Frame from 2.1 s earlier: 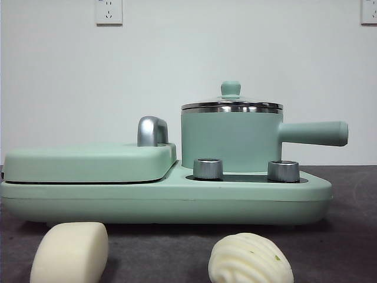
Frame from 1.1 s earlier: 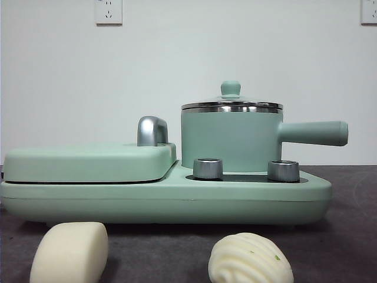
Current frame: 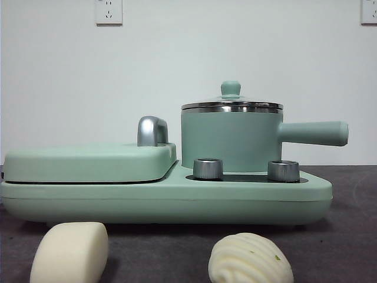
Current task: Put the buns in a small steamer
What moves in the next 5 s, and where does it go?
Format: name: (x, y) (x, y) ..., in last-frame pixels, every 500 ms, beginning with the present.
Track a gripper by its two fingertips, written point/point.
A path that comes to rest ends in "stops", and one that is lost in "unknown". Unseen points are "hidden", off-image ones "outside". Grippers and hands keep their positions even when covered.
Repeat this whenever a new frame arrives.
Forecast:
left gripper: outside (3, 16)/(7, 12) (17, 17)/(25, 10) (50, 13)/(62, 3) (121, 24)/(133, 14) (174, 49)/(188, 40) (213, 68)/(228, 61) (218, 81)/(240, 74) (220, 95)/(245, 91) (229, 95)/(242, 92) (231, 95)/(242, 92)
right gripper: outside (330, 0)/(334, 3) (324, 6)/(334, 13) (320, 5)/(338, 13) stops

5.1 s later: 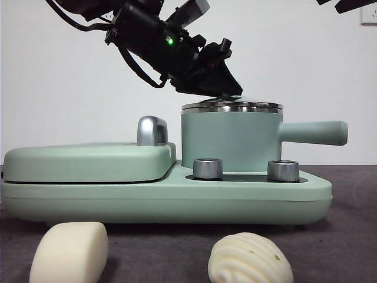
glass pot lid with green knob: (232, 99) (228, 91) (208, 66) (159, 44) (110, 42) (69, 36) (62, 37) stops
smooth white steamed bun: (70, 257) (70, 257) (70, 257) (70, 257) (70, 257) (70, 257) (70, 257) (68, 257) (64, 230) (111, 147) (224, 42)
left gripper: (231, 95)/(242, 92) (226, 85)/(238, 82) (207, 55)/(219, 51) (160, 29)/(171, 25) (114, 27)/(125, 24) (76, 21)/(87, 18) (70, 22)/(81, 19) stops
right gripper: (318, 2)/(337, 10) (319, 4)/(338, 12) (318, 3)/(337, 11) (304, 5)/(320, 15) (243, 30)/(258, 43) (146, 98)/(166, 104) (62, 210)/(83, 198) (44, 272)/(74, 256) (48, 252)/(84, 240) (97, 153)/(138, 152) (213, 25)/(256, 50)

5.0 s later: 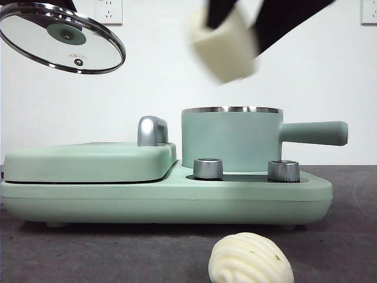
smooth white steamed bun: (222, 44) (271, 12) (242, 54) (224, 88) hidden hidden hidden hidden hidden hidden hidden
right gripper: (211, 26)/(254, 52) (261, 1)/(296, 10) (231, 49)/(262, 56) (212, 103)/(238, 103) (208, 120)/(233, 119) (204, 104)/(236, 104) outside outside (236, 62)/(250, 62) (241, 192)/(256, 179) (243, 261)/(261, 248)

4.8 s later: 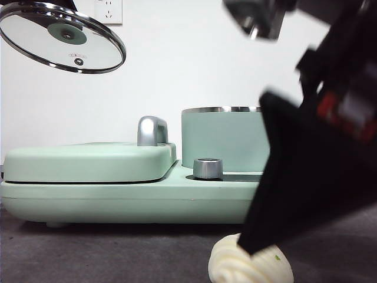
swirled scallion bun: (251, 263) (251, 263) (265, 204) hidden hidden (247, 68) (240, 108) hidden hidden hidden hidden
right gripper: (244, 249)/(259, 231) (243, 277)/(263, 268) (256, 220)/(281, 209) outside outside (237, 72)/(265, 67) (229, 114)/(251, 111) (222, 122)/(252, 120) outside outside (339, 2)/(372, 11)

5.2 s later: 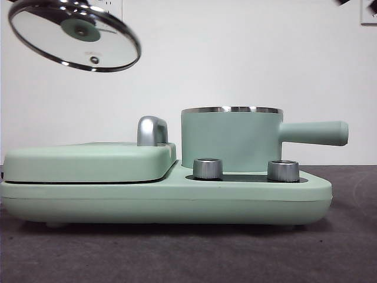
glass pot lid with green knob: (75, 33) (136, 35) (193, 55) (227, 84) (230, 89) (231, 96) (232, 97) stops
left gripper: (82, 18)/(94, 15) (138, 20)/(149, 17) (192, 41)/(204, 37) (226, 73)/(237, 70) (229, 81)/(240, 79) (230, 90)/(241, 87) (230, 92)/(242, 89) (231, 95)/(243, 92) (231, 96)/(243, 93) (218, 80)/(242, 75) (176, 58)/(202, 46)

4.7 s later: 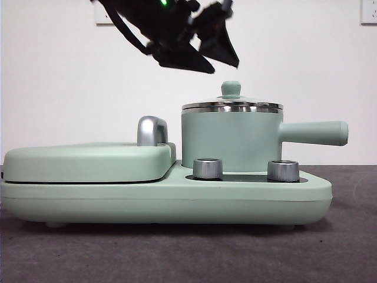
left gripper: (213, 72)/(238, 65) (160, 52)/(186, 38) (84, 36)/(111, 19) (32, 37)/(60, 18) (26, 34)/(43, 23) (28, 31)/(33, 27) outside outside outside outside outside
right gripper: outside outside (268, 4)/(306, 24) (234, 11)/(272, 31) (235, 16)/(256, 27) (243, 19)/(248, 22) (243, 19)/(248, 22) (243, 19)/(248, 22) (243, 18)/(248, 22) (267, 23)/(272, 27) outside

